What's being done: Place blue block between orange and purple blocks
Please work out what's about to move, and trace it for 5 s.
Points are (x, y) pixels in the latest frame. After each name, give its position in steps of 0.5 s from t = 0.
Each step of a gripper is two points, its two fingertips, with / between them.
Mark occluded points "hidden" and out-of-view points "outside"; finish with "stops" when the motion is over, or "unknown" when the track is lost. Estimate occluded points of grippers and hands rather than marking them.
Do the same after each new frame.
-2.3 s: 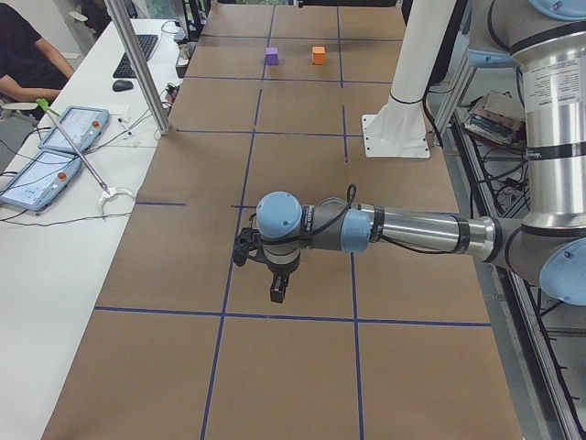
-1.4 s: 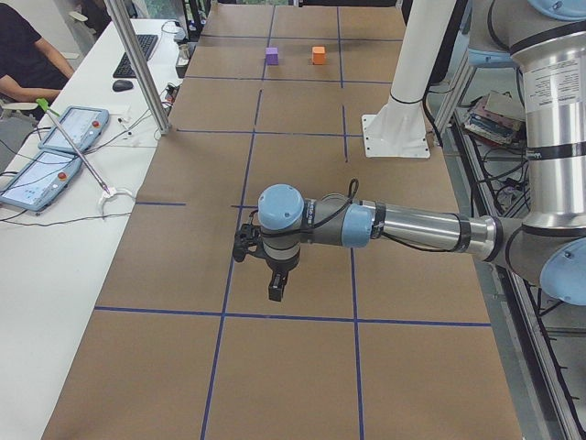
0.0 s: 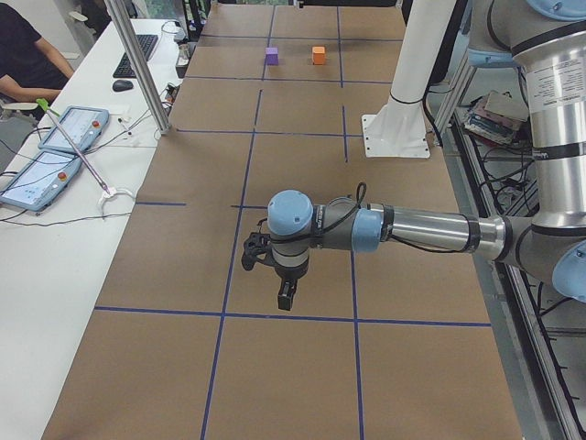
light blue block: hidden hidden hidden hidden (283, 233) (277, 216) (277, 185) (282, 143) (284, 125) stops
robot's left gripper: (287, 305)/(296, 274) (288, 294)/(297, 263) (278, 263)/(286, 236) (274, 245)/(279, 222) (283, 247)/(286, 226) (281, 237)/(285, 222) (268, 174)/(271, 163) (283, 133)/(285, 124) (285, 132)/(287, 124) (285, 133)/(288, 119) (284, 129)/(286, 113)
robot's right gripper: (301, 9)/(299, 2) (300, 10)/(298, 3) (299, 11)/(297, 4) (299, 11)/(297, 4) (299, 11)/(297, 5) (299, 12)/(297, 5) (299, 12)/(297, 5) (300, 14)/(297, 7) (300, 16)/(298, 9) (295, 24)/(294, 18) (286, 46)/(288, 42)

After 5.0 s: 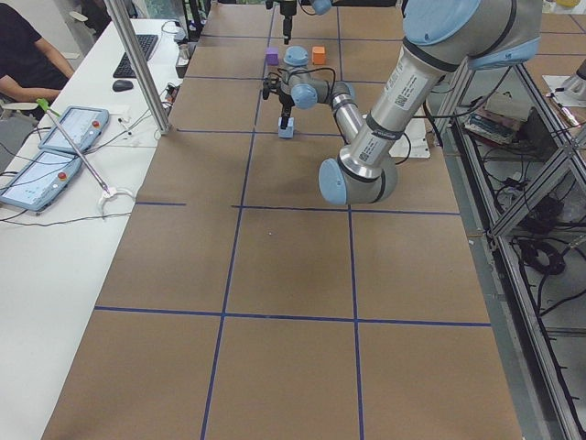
light blue block: (286, 127) (286, 127) (286, 127) (286, 127) (286, 122) (286, 105) (286, 87) (291, 68) (297, 54) stops
robot's left gripper: (284, 129)/(286, 113) (292, 139)/(295, 120) (295, 154)/(300, 135) stops
robot's right gripper: (286, 46)/(288, 42) (286, 89)/(292, 82) (283, 119)/(288, 108) (286, 125)/(288, 113) (287, 132)/(289, 119) (285, 133)/(287, 125) (282, 111)/(284, 105) (292, 66)/(292, 61) (298, 58)/(298, 52) stops

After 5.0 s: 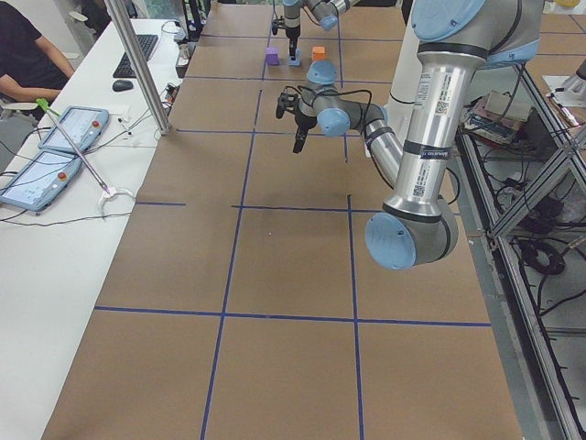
robot's left gripper: (295, 152)/(300, 133) (295, 153)/(300, 134) (286, 170)/(294, 152) (270, 197)/(285, 178) (274, 234)/(284, 208) (283, 253)/(289, 223) (284, 248)/(291, 219) (286, 249)/(293, 220) (297, 265)/(301, 234) (291, 286)/(298, 255) (289, 298)/(293, 266)
robot's right gripper: (294, 60)/(295, 53) (290, 53)/(292, 43) (286, 17)/(288, 10) outside outside outside outside outside outside outside outside

